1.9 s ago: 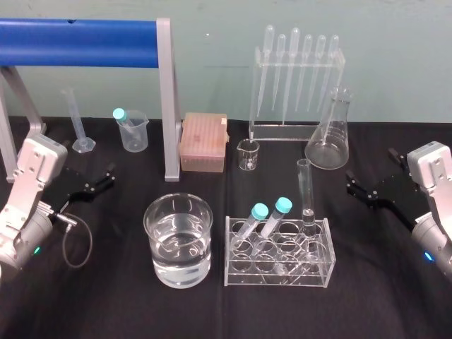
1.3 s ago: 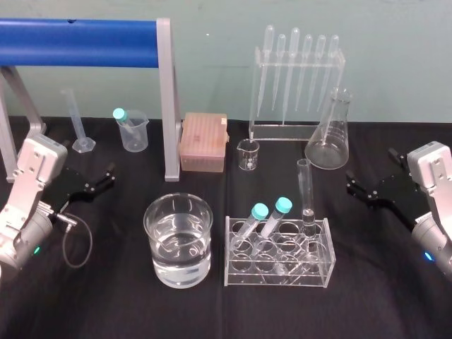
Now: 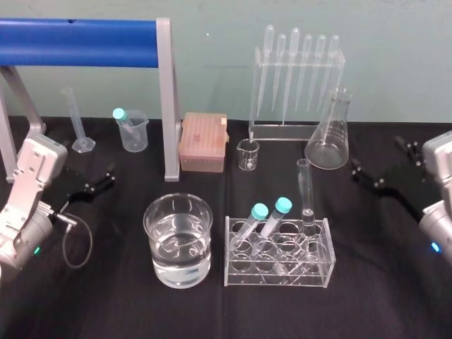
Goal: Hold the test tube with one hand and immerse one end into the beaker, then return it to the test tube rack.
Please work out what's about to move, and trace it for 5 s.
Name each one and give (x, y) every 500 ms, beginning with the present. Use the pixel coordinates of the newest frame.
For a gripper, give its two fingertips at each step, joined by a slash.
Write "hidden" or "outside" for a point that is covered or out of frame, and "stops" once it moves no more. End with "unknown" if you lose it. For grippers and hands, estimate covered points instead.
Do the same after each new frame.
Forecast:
glass test tube: (308, 211) (308, 211) (308, 211) (308, 211) (308, 211) (308, 211) (308, 211) (308, 211) (309, 211) (311, 205) (314, 193)
robot's right gripper: (352, 157)/(393, 139) (345, 100)/(383, 81) (296, 145)/(324, 116) (284, 171)/(310, 145) (282, 180)/(308, 156) (281, 183)/(307, 159) (281, 184)/(307, 160) (284, 180)/(303, 162) (292, 175)/(298, 168) (292, 174)/(298, 169) (300, 154)/(306, 149)

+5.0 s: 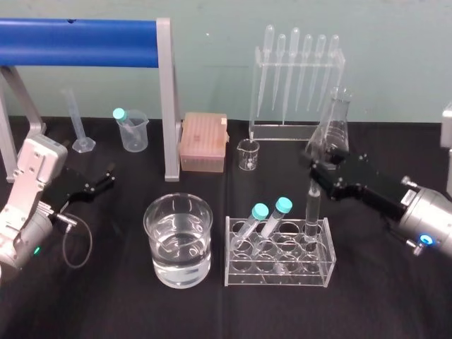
glass test tube: (314, 193) (313, 139) (295, 125) (296, 125) (296, 125) (296, 125) (273, 135) (235, 150) (196, 166) (178, 180) (173, 190)
robot's right gripper: (300, 154)/(306, 149) (306, 91)/(313, 85) (283, 90)/(290, 83) (284, 89)/(291, 83) (285, 89)/(291, 83) (285, 89)/(291, 83) (264, 74)/(269, 66) (202, 91)/(205, 81) (171, 135)/(172, 123) (151, 157)/(152, 146) (142, 167)/(143, 157)

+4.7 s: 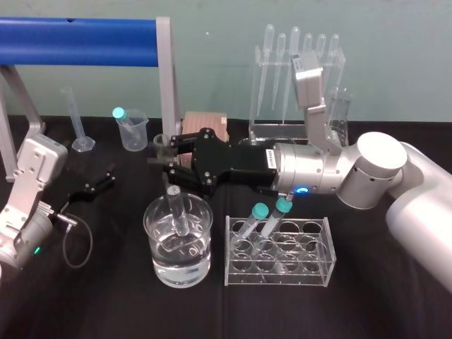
glass test tube: (172, 186) (173, 192) (174, 199) stops
robot's right gripper: (145, 162)/(146, 152) (142, 172)/(144, 162) (145, 177)/(147, 168) stops

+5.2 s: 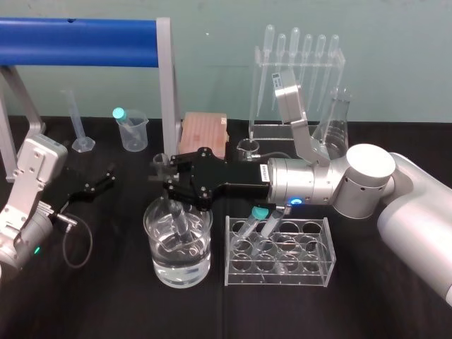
glass test tube: (174, 201) (174, 201) (174, 201) (174, 201) (174, 201) (174, 201) (174, 201) (174, 201) (174, 201) (188, 182) (223, 135)
robot's right gripper: (147, 180)/(148, 170) (147, 180)/(148, 170) (147, 180)/(148, 170) (147, 180)/(148, 170) (147, 180)/(148, 170) (147, 180)/(148, 170) (147, 180)/(148, 171) (147, 180)/(148, 170) (147, 180)/(148, 170) (147, 178)/(148, 169) (168, 112)/(170, 103)

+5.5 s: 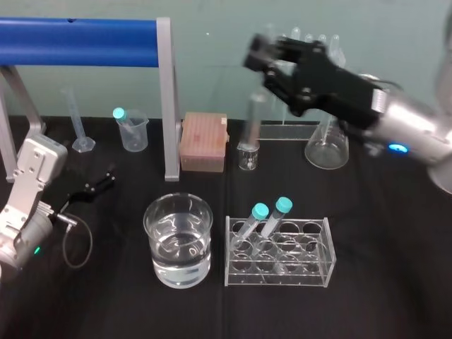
glass test tube: (258, 89) (303, 129) (337, 163) (326, 177) (316, 191) (311, 201) (308, 207) (307, 208) (306, 210) stops
robot's right gripper: (247, 53)/(251, 43) (320, 87)/(327, 79) (318, 127)/(324, 120) (303, 142)/(309, 136) (297, 153)/(302, 147) (294, 167)/(299, 161) (290, 175)/(295, 169) (291, 174)/(296, 168) (285, 177)/(298, 162) (282, 183)/(303, 158) (282, 172)/(302, 145)

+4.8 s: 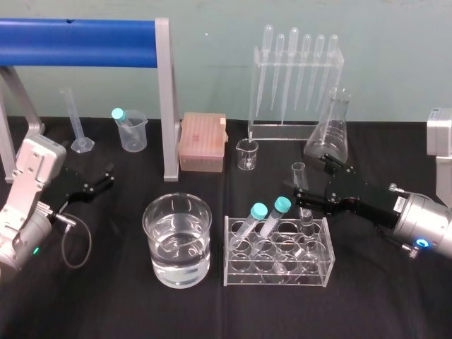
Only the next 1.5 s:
robot's right gripper: (282, 183)/(303, 158) (290, 118)/(315, 85) (353, 110)/(390, 90) (326, 174)/(356, 161)

